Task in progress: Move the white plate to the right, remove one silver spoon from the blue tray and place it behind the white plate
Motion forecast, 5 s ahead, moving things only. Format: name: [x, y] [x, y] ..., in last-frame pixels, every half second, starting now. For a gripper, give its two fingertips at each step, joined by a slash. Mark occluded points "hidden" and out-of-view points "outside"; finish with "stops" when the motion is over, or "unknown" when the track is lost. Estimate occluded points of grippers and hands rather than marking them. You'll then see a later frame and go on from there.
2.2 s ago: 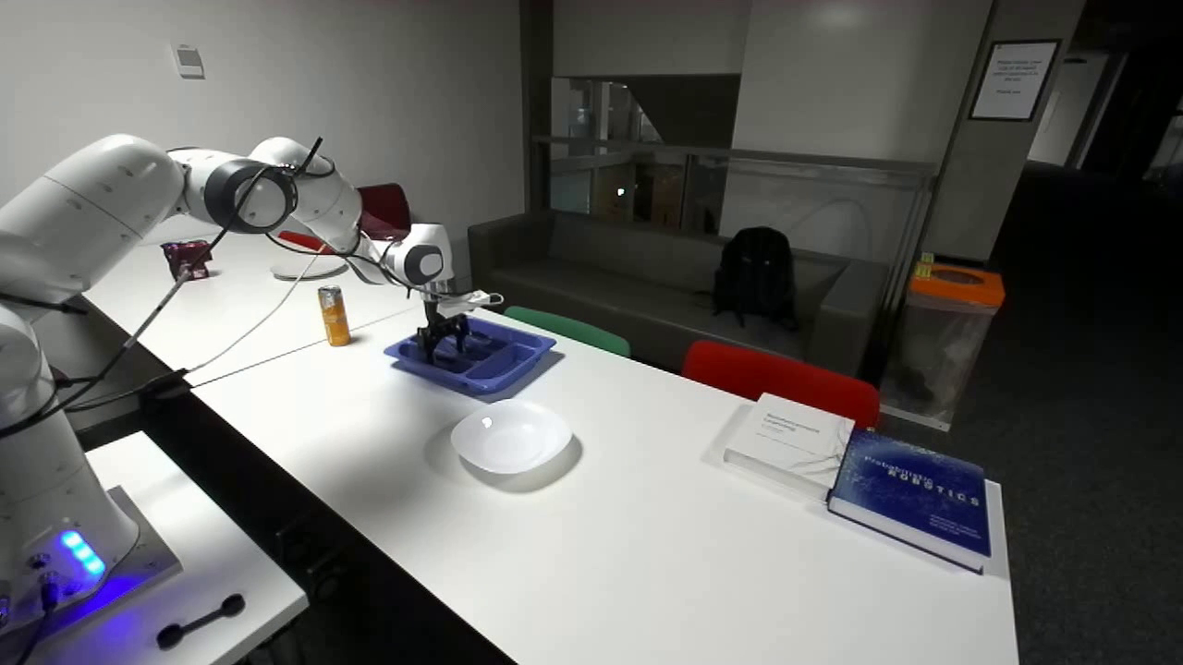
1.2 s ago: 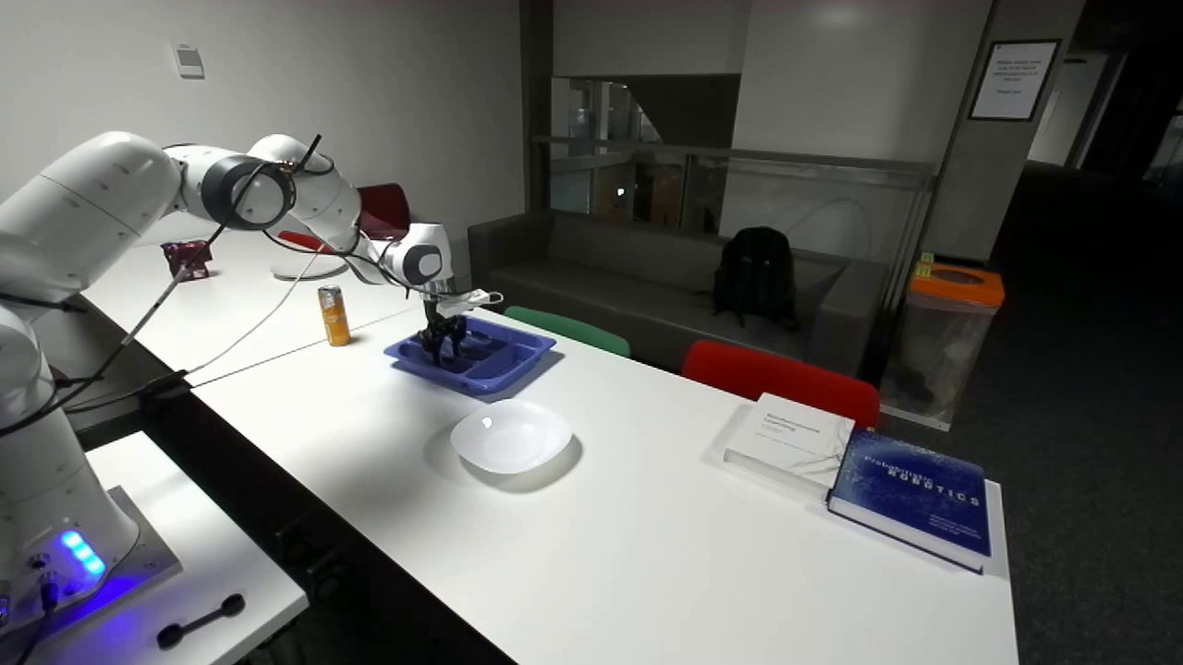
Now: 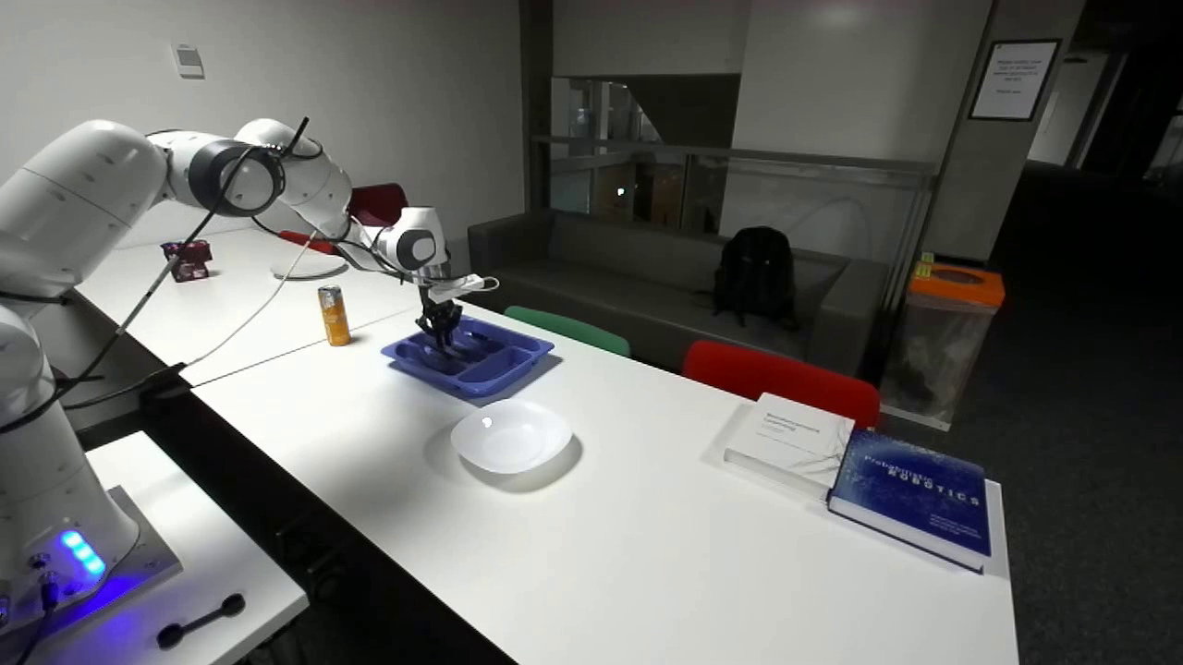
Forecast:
gripper: [450, 346]/[444, 349] [444, 315]/[438, 318] [446, 317]/[434, 322] [451, 324]/[422, 336] [448, 334]/[421, 344] [448, 341]/[420, 352] [451, 347]/[425, 357] [456, 350]/[430, 360] [452, 357]/[440, 361] [448, 358]/[444, 359] [448, 331]/[443, 333]

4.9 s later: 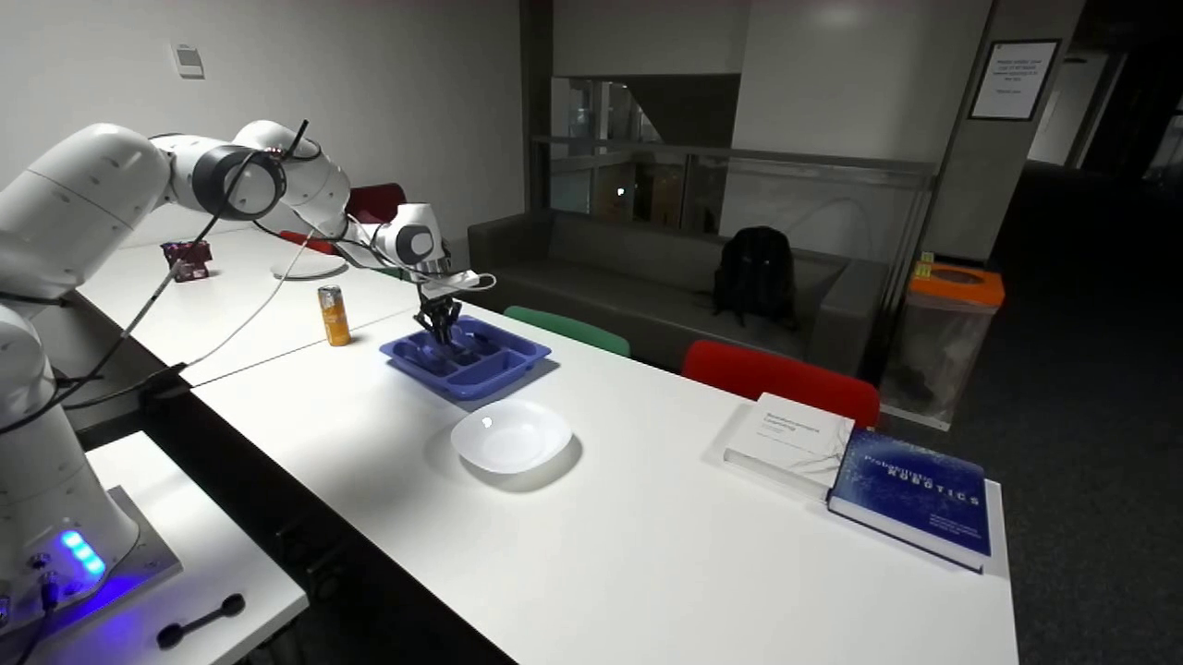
silver spoon: [444, 342] [438, 307] [439, 303] [441, 309] [443, 319] [446, 331] [446, 340] [447, 340] [462, 338] [488, 343] [512, 348]
gripper: [448, 343]/[444, 345] [441, 308]/[437, 310] [443, 306]/[438, 308] [443, 307]/[439, 309] [442, 313]/[436, 315] [448, 321]/[442, 323] [446, 328]/[440, 330] [446, 329]/[440, 331] [460, 328]/[454, 330] [491, 335]/[486, 336] [512, 349]/[507, 350]

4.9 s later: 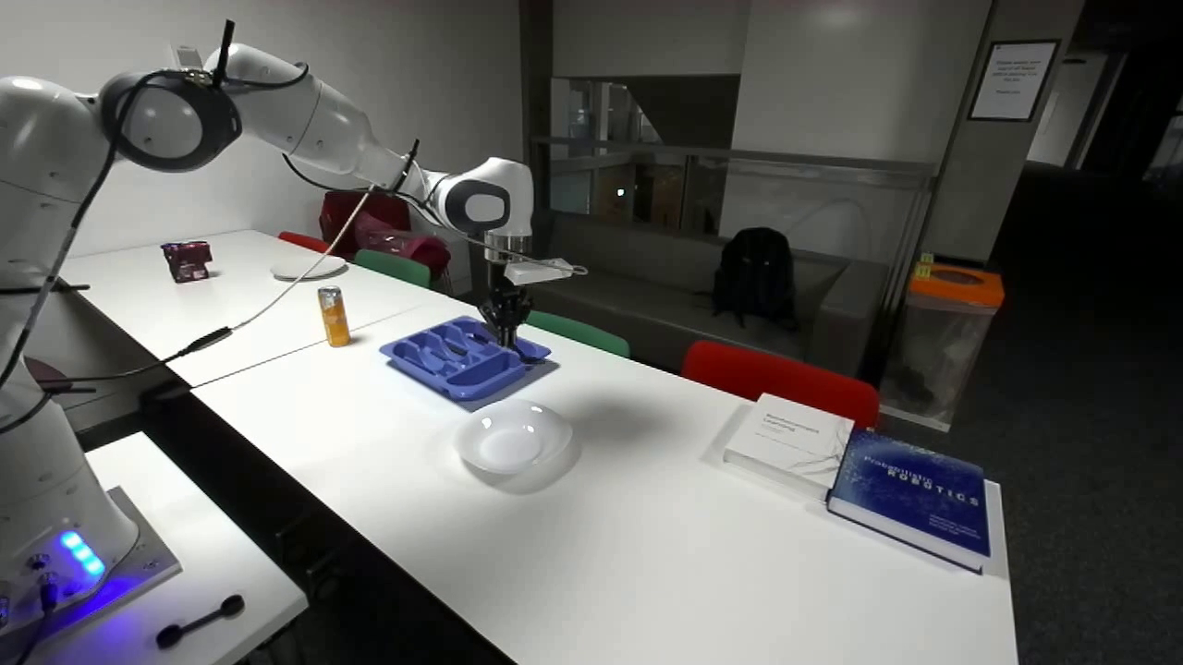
silver spoon: [510, 347] [520, 353] [521, 353] [539, 350] [558, 348] [564, 358] [569, 371] [573, 381] [576, 390] [574, 397] [570, 403]
gripper: [510, 347]/[506, 349] [517, 349]/[512, 351] [516, 351]/[512, 352] [523, 362]/[519, 364] [551, 350]/[548, 353] [562, 352]/[559, 355] [562, 373]/[559, 376] [567, 382]/[564, 384] [570, 388]/[567, 391] [569, 394]/[565, 397] [567, 398]/[564, 401]

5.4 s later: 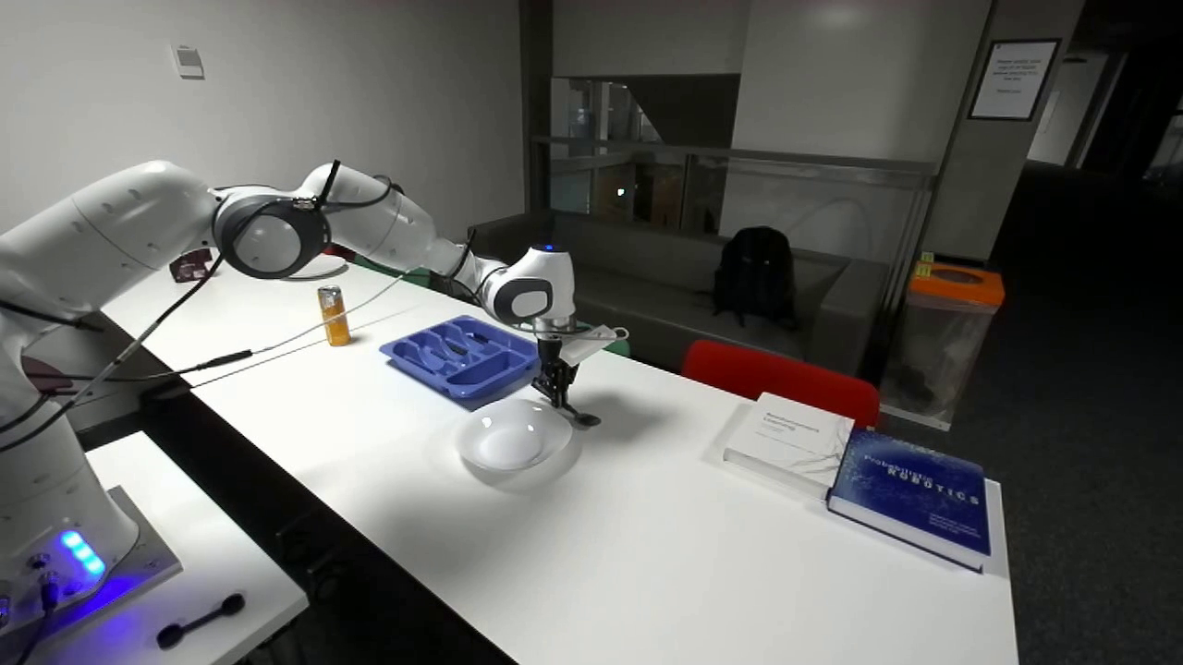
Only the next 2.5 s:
gripper: [562, 406]/[559, 409] [564, 407]/[557, 411] [570, 401]/[549, 415] [576, 389]/[551, 407] [585, 364]/[560, 384] [594, 336]/[565, 356]

